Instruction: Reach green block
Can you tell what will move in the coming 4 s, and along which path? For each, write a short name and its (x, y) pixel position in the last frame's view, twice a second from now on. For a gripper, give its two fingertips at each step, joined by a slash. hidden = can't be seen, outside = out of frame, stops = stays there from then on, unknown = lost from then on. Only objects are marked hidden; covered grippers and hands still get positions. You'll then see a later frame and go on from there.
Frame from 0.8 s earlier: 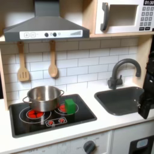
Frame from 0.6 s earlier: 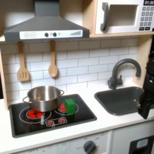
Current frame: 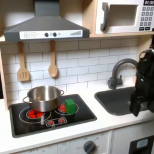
gripper: (135, 114)/(149, 110) (115, 109)/(129, 105) (102, 104)/(115, 101) (90, 103)/(102, 100) (77, 99)/(90, 96) (69, 97)/(81, 94) (65, 99)/(77, 97) (64, 103)/(76, 101) (64, 109)/(76, 106)

